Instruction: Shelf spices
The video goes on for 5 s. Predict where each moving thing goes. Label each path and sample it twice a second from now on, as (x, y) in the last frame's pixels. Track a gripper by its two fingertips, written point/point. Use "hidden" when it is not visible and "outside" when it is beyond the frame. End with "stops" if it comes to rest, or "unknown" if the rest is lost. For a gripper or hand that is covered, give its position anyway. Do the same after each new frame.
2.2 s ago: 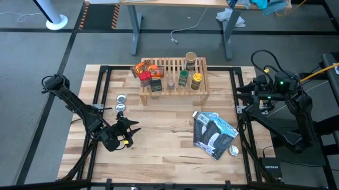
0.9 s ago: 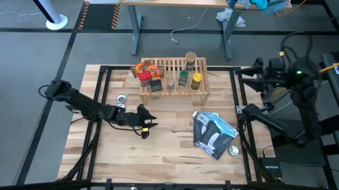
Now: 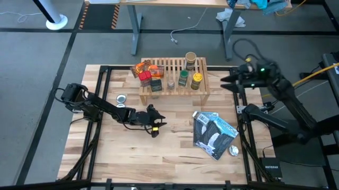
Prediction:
robot's left gripper: (165, 118)/(167, 123) (165, 118)/(166, 123) (166, 118)/(167, 123) (177, 125)/(178, 130) (184, 120)/(184, 121) (184, 118)/(184, 118) (191, 120)/(191, 120) (190, 115)/(190, 115) (191, 115)/(191, 115) (193, 118)/(193, 118) (192, 113)/(192, 113)
robot's right gripper: (220, 85)/(220, 80) (203, 105)/(203, 97) (208, 116)/(211, 109) (207, 124)/(211, 117) (207, 126)/(211, 119) (208, 123)/(209, 121) (208, 122)/(208, 122) (208, 123)/(208, 123) (207, 123)/(207, 123) (207, 125)/(207, 125) (206, 128)/(206, 127)

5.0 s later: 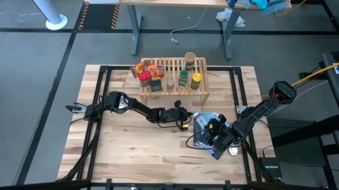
white-capped spice bottle: (200, 120) (200, 122) (201, 125) (202, 127) (202, 128) (202, 129) (201, 130) (200, 127) stops
round silver tin: (234, 151) (234, 151) (237, 156) (238, 165) stops
robot's left gripper: (192, 113)/(192, 113) (194, 114)/(194, 114) (198, 119)/(198, 119) (197, 120)/(197, 120) (199, 122)/(199, 122) (201, 128)/(201, 128) (200, 131)/(200, 131) (199, 132)/(199, 132) (199, 126)/(199, 126) (193, 126)/(193, 126) (189, 137)/(189, 137)
robot's right gripper: (206, 128)/(206, 127) (204, 128)/(204, 128) (207, 136)/(207, 136) (206, 135)/(206, 135) (206, 136)/(206, 135) (206, 136)/(206, 136) (206, 135)/(206, 135) (205, 130)/(205, 130) (205, 130)/(205, 130) (208, 123)/(208, 123) (207, 119)/(207, 119)

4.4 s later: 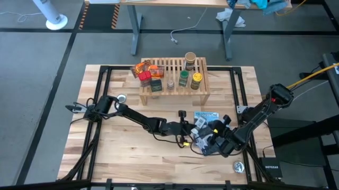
robot's left gripper: (196, 125)/(196, 125) (188, 135)/(188, 135) (192, 137)/(192, 137) (193, 133)/(193, 133) (193, 135)/(193, 135) (194, 134)/(194, 134) (188, 132)/(188, 132) (189, 128)/(189, 128) (188, 131)/(188, 131) (190, 129)/(190, 129) (193, 129)/(193, 129)
robot's right gripper: (208, 124)/(208, 124) (207, 120)/(207, 119) (206, 119)/(206, 119) (204, 119)/(205, 119) (203, 119)/(203, 119) (203, 119)/(203, 119) (203, 119)/(203, 118) stops

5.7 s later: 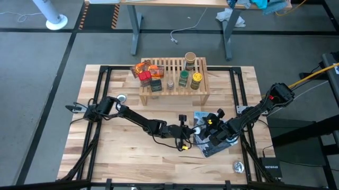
robot's left gripper: (196, 127)/(196, 127) (196, 126)/(196, 126) (197, 125)/(197, 125) (198, 123)/(198, 123) (199, 122)/(199, 122) (201, 121)/(201, 121) (200, 116)/(200, 116) (187, 112)/(187, 112) (162, 110)/(162, 110) (135, 114)/(135, 114) (137, 127)/(137, 127)
robot's right gripper: (203, 119)/(203, 119) (203, 122)/(203, 122) (203, 122)/(203, 122) (202, 123)/(203, 123) (203, 123)/(203, 123) (202, 123)/(203, 123) (204, 121)/(204, 121) (209, 118)/(209, 118) (211, 126)/(211, 126) (210, 129)/(210, 129) (208, 130)/(208, 130)

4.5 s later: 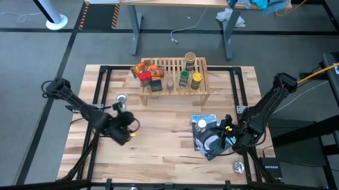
robot's left gripper: (135, 114)/(135, 114) (137, 127)/(137, 127) (137, 127)/(137, 127) (137, 127)/(137, 127) (137, 127)/(137, 127) (137, 126)/(137, 126) (135, 109)/(135, 109) (130, 97)/(130, 97) (127, 98)/(127, 98) stops
robot's right gripper: (210, 129)/(210, 129) (208, 130)/(208, 130) (208, 130)/(208, 130) (206, 130)/(206, 130) (206, 127)/(206, 127) (206, 126)/(206, 126) (206, 126)/(206, 125) (206, 126)/(206, 126) (206, 127)/(206, 126) (205, 128)/(205, 128) (205, 124)/(205, 124)

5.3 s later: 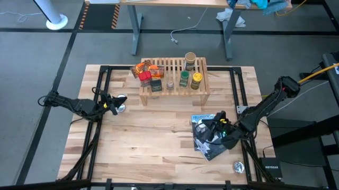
white-capped spice bottle: (201, 126) (201, 126) (201, 126) (200, 127) (200, 127) (200, 127) (201, 126) (202, 125) (203, 122) (207, 115) (215, 100)
robot's right gripper: (202, 121)/(202, 121) (200, 122)/(203, 118) (199, 124)/(204, 119) (199, 128)/(205, 123) (197, 128)/(204, 122) (197, 127)/(204, 122) (197, 127)/(204, 123) (198, 127)/(205, 123) (199, 125)/(205, 121) (203, 117)/(209, 113) (210, 102)/(217, 97)

